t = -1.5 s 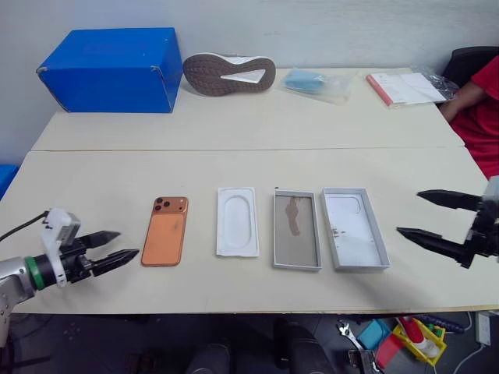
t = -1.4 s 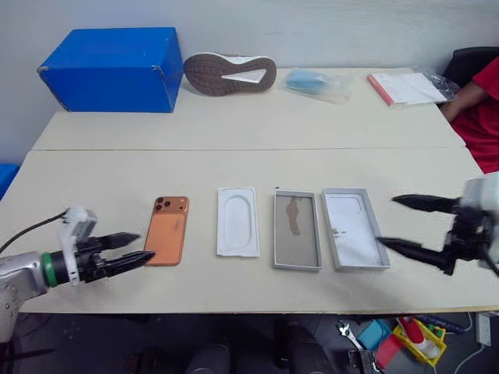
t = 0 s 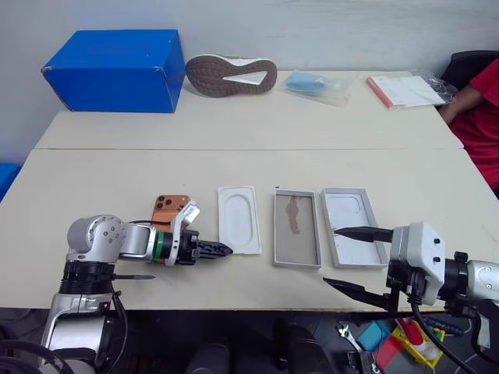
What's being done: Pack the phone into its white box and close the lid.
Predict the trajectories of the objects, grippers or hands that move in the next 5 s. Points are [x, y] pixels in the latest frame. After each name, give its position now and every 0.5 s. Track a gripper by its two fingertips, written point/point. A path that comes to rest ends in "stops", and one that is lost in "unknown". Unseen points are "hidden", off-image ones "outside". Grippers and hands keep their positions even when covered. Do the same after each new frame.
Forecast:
white moulded insert tray: [239, 221] [243, 218] [239, 211] [232, 208] [237, 215] [242, 222] [267, 233] [288, 238] [293, 231] [292, 238] [292, 238]
white box base with grey interior: [296, 229] [296, 229] [294, 228] [290, 229] [287, 233] [284, 236] [290, 238] stops
left gripper: [228, 254]/[233, 251] [231, 245]/[235, 243] [224, 236]/[228, 233] [213, 232]/[216, 230] [214, 240]/[218, 237] [215, 247]/[219, 245] [241, 256]/[246, 254] [265, 259]/[270, 258] [274, 251]/[278, 249] [273, 254]/[280, 251] [260, 252]/[275, 244]
right gripper: [334, 231]/[322, 278] [336, 229]/[324, 276] [329, 233]/[319, 280] [313, 245]/[306, 286] [298, 258]/[294, 282] [284, 271]/[282, 279] [293, 270]/[294, 298] [367, 236]/[356, 287] [365, 235]/[351, 282] [360, 235]/[346, 281] [354, 232]/[340, 275]

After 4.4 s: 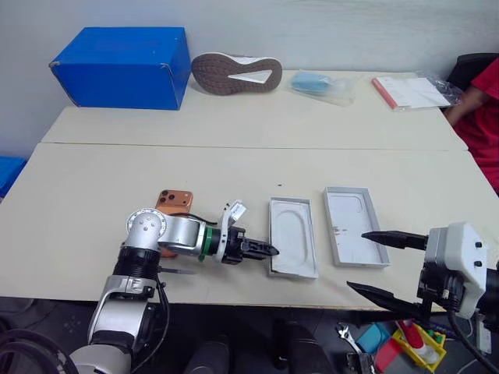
orange phone: [168, 223] [170, 222] [168, 223] [166, 224] [161, 225] [162, 224] [156, 226] [162, 227] [171, 227] [186, 227] [188, 227]
white box lid with phone picture: [356, 227] [359, 228] [357, 227] [355, 226] [352, 224] [355, 224] [347, 222] [349, 223] [352, 224] stops
left gripper: [275, 254]/[280, 252] [264, 255]/[279, 246] [246, 241]/[257, 235] [228, 228]/[235, 224] [218, 218]/[220, 216] [223, 229]/[226, 227] [179, 234]/[182, 231] [164, 233]/[168, 229] [163, 234]/[169, 230] [169, 236]/[177, 233] [173, 239]/[182, 232]
right gripper: [361, 235]/[346, 282] [358, 233]/[343, 279] [339, 228]/[329, 258] [319, 223]/[315, 238] [302, 214]/[302, 217] [299, 211]/[299, 213] [272, 215]/[268, 229] [245, 220]/[242, 237] [222, 230]/[220, 239] [204, 238]/[204, 241] [208, 234]/[208, 237]

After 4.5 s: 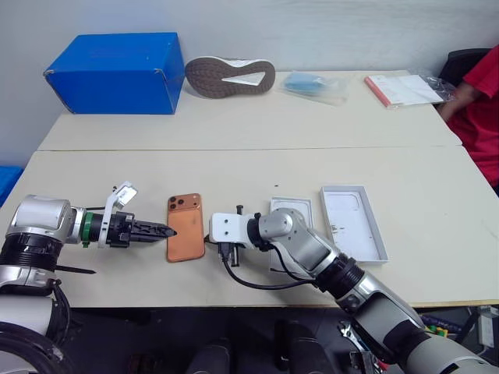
orange phone: [186, 227] [188, 227] [191, 227] [193, 227] [191, 226] [195, 224] [197, 227] [189, 231] [183, 232] [187, 224] [185, 224]
white moulded insert tray: [293, 237] [293, 238] [292, 238] [291, 239] [288, 239] [290, 239] [290, 239] [281, 238] [277, 238] [289, 240] [289, 240]
white box base with grey interior: [293, 237] [293, 238] [292, 238] [291, 239] [288, 239] [290, 239] [290, 239] [281, 238] [277, 238] [289, 240] [289, 240]
white box lid with phone picture: [353, 224] [353, 225] [353, 225] [352, 226] [348, 226] [350, 228] [351, 228] [340, 224] [335, 222] [350, 228] [349, 228]
left gripper: [169, 236]/[177, 233] [173, 239]/[182, 232] [176, 241]/[187, 231] [178, 241]/[190, 229] [177, 237]/[192, 228] [180, 235]/[193, 224] [186, 245]/[193, 228] [181, 249]/[188, 234] [167, 249]/[179, 235] [178, 242]/[193, 230] [188, 245]/[195, 242]
right gripper: [204, 238]/[204, 241] [208, 234]/[208, 237] [211, 230]/[211, 233] [213, 229]/[213, 232] [211, 229]/[211, 232] [214, 227]/[214, 230] [218, 224]/[218, 227] [212, 227]/[212, 230] [207, 228]/[207, 231] [203, 239]/[203, 242] [203, 238]/[203, 242]

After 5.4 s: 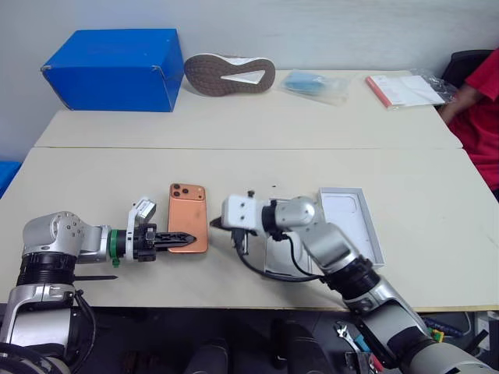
orange phone: [188, 218] [225, 213] [275, 224] [288, 227] [300, 231] [300, 233] [299, 233] [296, 235] [292, 231] [294, 232] [295, 235]
white box lid with phone picture: [351, 227] [356, 228] stops
left gripper: [191, 242]/[197, 238] [223, 244]/[230, 241] [271, 255]/[278, 253] [287, 255]/[294, 254] [300, 257]/[307, 256] [299, 259]/[312, 255] [297, 259]/[316, 252] [295, 259]/[316, 252] [296, 255]/[307, 252] [299, 261]/[309, 260] [296, 268]/[306, 269]
right gripper: [210, 222]/[210, 225] [338, 214]/[327, 252] [401, 234]/[377, 277] [402, 234]/[376, 275] [404, 235]/[375, 275] [401, 236]/[373, 276] [397, 236]/[369, 276] [391, 239]/[363, 278] [388, 241]/[360, 278] [386, 240]/[357, 277] [383, 238]/[355, 275]

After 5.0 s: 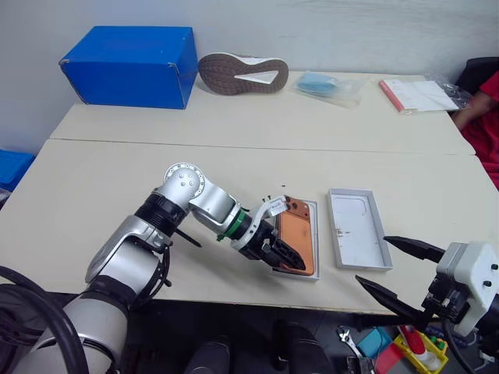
orange phone: [295, 235] [299, 235] [298, 235] [300, 236] [304, 236] [305, 237] [305, 237] [304, 237] [303, 236] [300, 235] [298, 235]
white box lid with phone picture: [359, 229] [361, 230] [360, 229] [363, 230] [366, 231] [364, 230] [364, 230] [364, 229] [362, 228] [356, 223] [329, 199]
left gripper: [296, 268]/[306, 269] [282, 256]/[296, 257] [245, 243]/[251, 245] [225, 217]/[224, 220] [274, 210]/[273, 213] [284, 208]/[282, 210] [267, 206]/[262, 221] [250, 204]/[241, 232] [240, 204]/[230, 240] [240, 206]/[230, 243] [235, 211]/[227, 247]
right gripper: [383, 238]/[355, 275] [379, 236]/[351, 273] [366, 240]/[349, 266] [353, 247]/[350, 254] [345, 253]/[345, 256] [346, 256]/[346, 259] [347, 244]/[343, 248] [347, 233]/[339, 238] [343, 222]/[329, 228] [335, 221]/[327, 225] [316, 201]/[312, 200]

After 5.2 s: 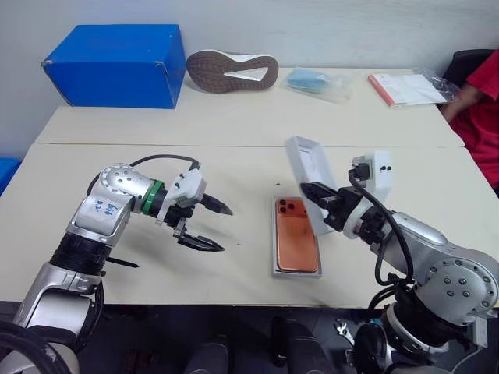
orange phone: [296, 235] [296, 234] [295, 234] [297, 235] [299, 235] [302, 236] [305, 237] [306, 237] [307, 238] hidden hidden
white box base with grey interior: [296, 237] [296, 237] [295, 236] [297, 237] [299, 238] [302, 239] [305, 239] [306, 240] stops
white box lid with phone picture: [313, 185] [288, 199] [269, 215] [267, 229] [271, 230] [281, 231] [299, 241] [300, 241] [302, 241] [306, 238] [310, 236]
left gripper: [233, 214]/[225, 249] [226, 213]/[220, 248] [218, 210]/[214, 244] [231, 213]/[229, 241] [255, 232]/[254, 236] [268, 231]/[267, 234] [284, 227]/[282, 230] [276, 226]/[274, 229] [271, 223]/[270, 226] [272, 218]/[270, 221] [272, 214]/[271, 217]
right gripper: [305, 187]/[300, 184] [283, 196]/[279, 193] [268, 208]/[263, 204] [265, 222]/[261, 217] [273, 226]/[269, 220] [300, 243]/[294, 240] [347, 263]/[335, 281] [334, 274]/[327, 286] [314, 291]/[314, 294] [311, 286]/[311, 289] [310, 282]/[310, 285]

